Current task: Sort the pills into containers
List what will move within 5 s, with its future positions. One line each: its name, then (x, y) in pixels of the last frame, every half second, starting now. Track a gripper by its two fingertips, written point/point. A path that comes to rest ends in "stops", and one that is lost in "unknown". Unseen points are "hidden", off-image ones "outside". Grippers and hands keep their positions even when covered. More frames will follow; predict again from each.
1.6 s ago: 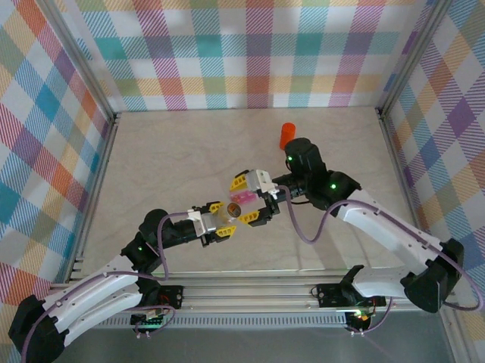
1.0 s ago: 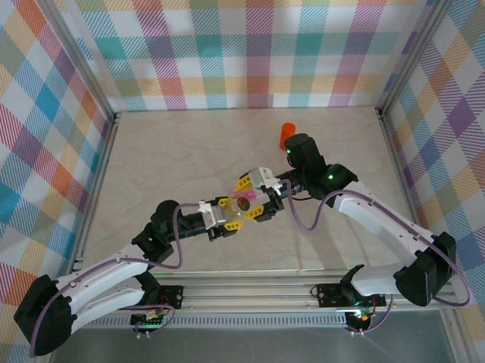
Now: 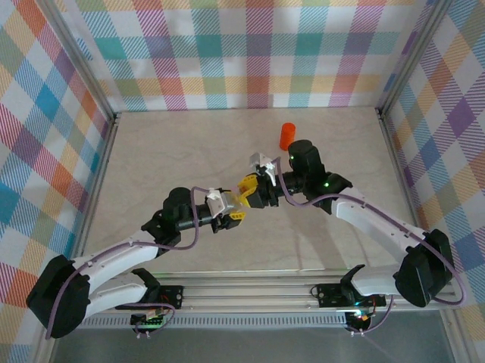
robot's left gripper: (241, 199)/(246, 213) (239, 190)/(246, 203) (242, 186)/(250, 199) (242, 190)/(248, 204) (240, 193)/(246, 207) (240, 194)/(245, 208) (237, 199)/(242, 211) (238, 197)/(243, 210) (241, 200)/(245, 214) stops
robot's right gripper: (239, 198)/(239, 191) (244, 183)/(249, 182) (248, 175)/(259, 177) (252, 189)/(261, 172) (242, 200)/(243, 181) (241, 194)/(241, 184) (235, 188)/(239, 184) (234, 178)/(246, 176) (240, 193)/(247, 175) (240, 206)/(242, 188) (239, 202)/(240, 195)

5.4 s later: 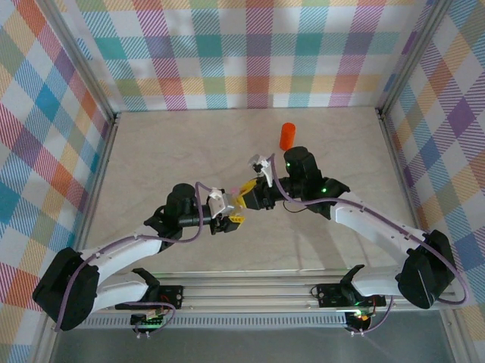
small clear pill bottle: (239, 201) (264, 187) (295, 163) (317, 139) (314, 135) stops
robot's left gripper: (241, 204)/(245, 218) (237, 190)/(247, 212) (204, 168)/(229, 182) (169, 170)/(195, 165) (174, 174)/(199, 169) (179, 174)/(200, 168) (199, 185)/(212, 180) (204, 183)/(216, 179) (215, 185)/(225, 182) (216, 189)/(225, 187) (228, 191)/(236, 190)
robot's right gripper: (237, 199)/(240, 194) (245, 189)/(250, 185) (300, 149)/(307, 148) (314, 128)/(320, 128) (310, 127)/(320, 127) (307, 135)/(322, 135) (266, 181)/(280, 179) (257, 193)/(269, 190) (251, 193)/(261, 189) (255, 193)/(266, 189) (254, 192)/(265, 188)

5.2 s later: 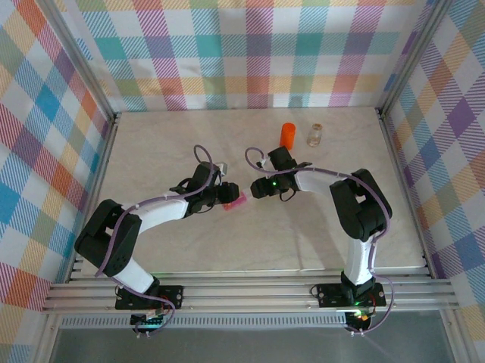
robot's left gripper: (230, 192)/(237, 191) (226, 198)/(231, 197) (226, 199)/(229, 199) (216, 198)/(222, 197) (217, 201)/(223, 200) (218, 199)/(226, 198) (217, 200)/(225, 199) (216, 201)/(224, 201) (216, 200)/(225, 199) (225, 198)/(231, 198) (221, 200)/(228, 199)

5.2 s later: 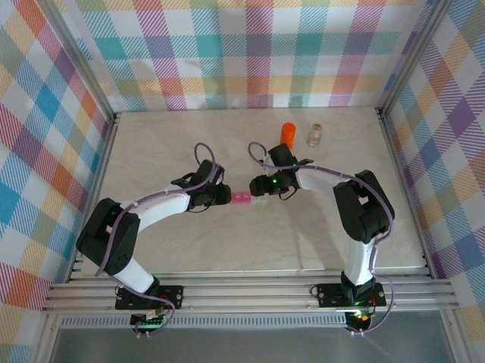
robot's left gripper: (219, 196)/(227, 195) (224, 180)/(237, 186) (233, 182)/(241, 195) (232, 189)/(237, 203) (232, 194)/(237, 207) (233, 194)/(237, 204) (235, 198)/(237, 205) (236, 198)/(237, 202) (232, 193)/(237, 205) (234, 189)/(243, 205) (232, 192)/(241, 207)

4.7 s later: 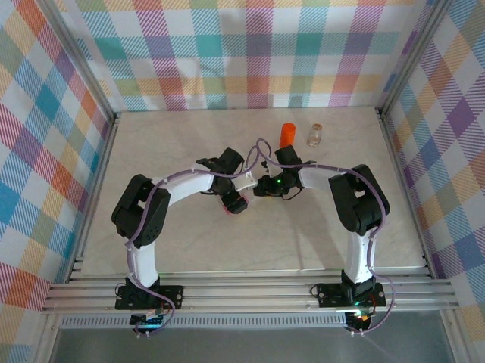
robot's left gripper: (233, 192)/(242, 208) (232, 192)/(241, 208) (230, 195)/(238, 209) (231, 201)/(237, 209) (231, 201)/(236, 207) (228, 199)/(236, 204) (226, 195)/(235, 200) (218, 181)/(229, 186) (215, 183)/(225, 188) (207, 161)/(221, 166) (161, 182)/(188, 182)
robot's right gripper: (254, 194)/(261, 194) (254, 194)/(261, 194) (254, 194)/(261, 194) (253, 193)/(260, 193) (252, 191)/(259, 191) (251, 190)/(258, 189) (250, 190)/(257, 189) (250, 190)/(257, 189) (249, 190)/(257, 189) (256, 192)/(267, 191) (278, 148)/(297, 145)

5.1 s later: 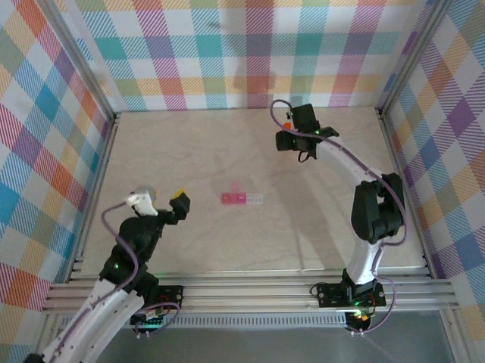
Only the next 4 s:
orange pill bottle: (287, 136) (287, 136) (288, 136) (288, 136) (280, 163) (266, 189) (256, 198) stops
robot's left gripper: (157, 190)/(183, 189) (160, 203)/(183, 198) (160, 202)/(182, 196) (166, 200)/(188, 197) (191, 197)/(214, 199) (232, 193)/(249, 211) (243, 193)/(255, 214) (251, 196)/(260, 214) (253, 194)/(261, 209)
robot's right gripper: (281, 141)/(300, 139) (279, 131)/(298, 128) (283, 134)/(296, 132) (283, 134)/(294, 132) (277, 152)/(288, 151) (266, 182)/(275, 180) (252, 192)/(261, 190) (249, 191)/(257, 190) (248, 193)/(256, 192)

